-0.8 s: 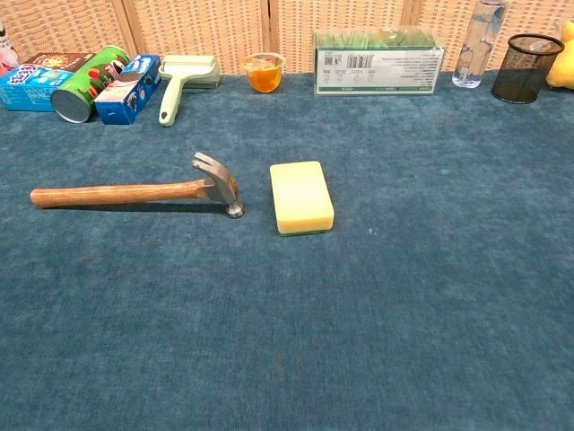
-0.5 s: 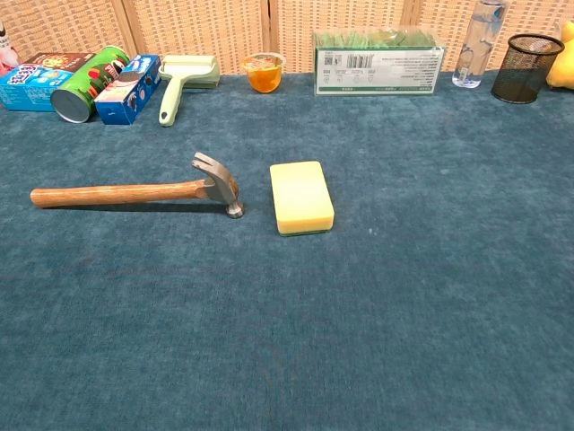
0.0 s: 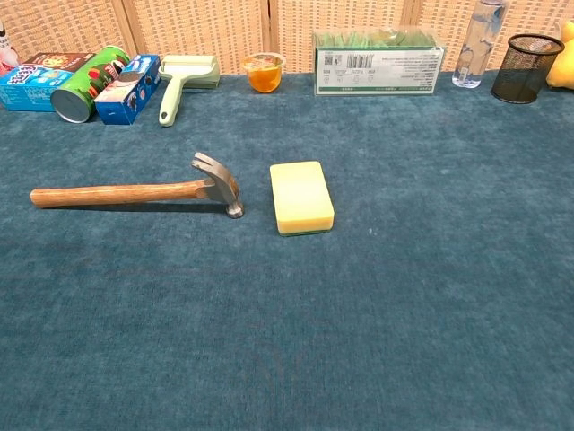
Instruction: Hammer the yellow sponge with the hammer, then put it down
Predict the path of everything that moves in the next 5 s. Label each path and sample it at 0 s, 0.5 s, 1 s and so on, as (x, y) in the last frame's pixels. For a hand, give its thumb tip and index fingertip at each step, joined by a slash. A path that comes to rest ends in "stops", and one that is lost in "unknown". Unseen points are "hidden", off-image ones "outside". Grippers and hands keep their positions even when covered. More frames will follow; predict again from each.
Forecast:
claw hammer with wooden handle: (145, 191) (145, 191) (145, 191) (140, 191) (119, 179) (111, 116) (125, 88) (167, 106) (206, 136) (218, 138) (204, 97)
five-fingered robot hand: outside outside (154, 198)/(185, 170) (181, 211)/(203, 184) (161, 196)/(190, 191) (153, 140)/(187, 134) (167, 117)/(203, 113) (204, 138)/(237, 138) (243, 173)/(269, 170) (257, 173)/(281, 170) (253, 120)/(288, 111)

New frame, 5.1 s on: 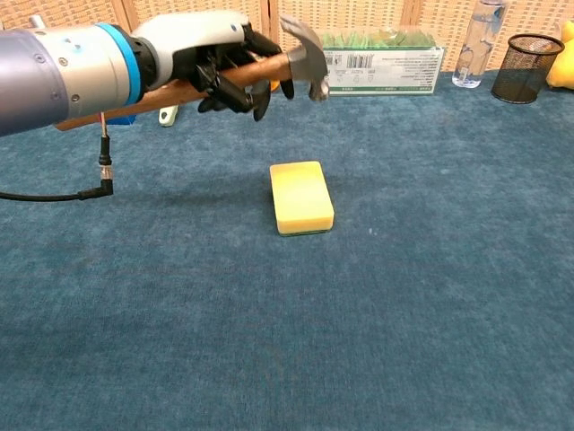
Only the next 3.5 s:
claw hammer with wooden handle: (201, 87) (182, 80) (207, 155) (199, 132) (115, 131) (60, 163) (72, 227) (72, 227)
five-fingered robot hand: (251, 107)/(290, 97) (235, 95)/(272, 79) (248, 182)/(272, 176) (249, 158)/(273, 151) (164, 151)/(196, 144) (104, 173)/(136, 152) (119, 207)/(153, 119) outside

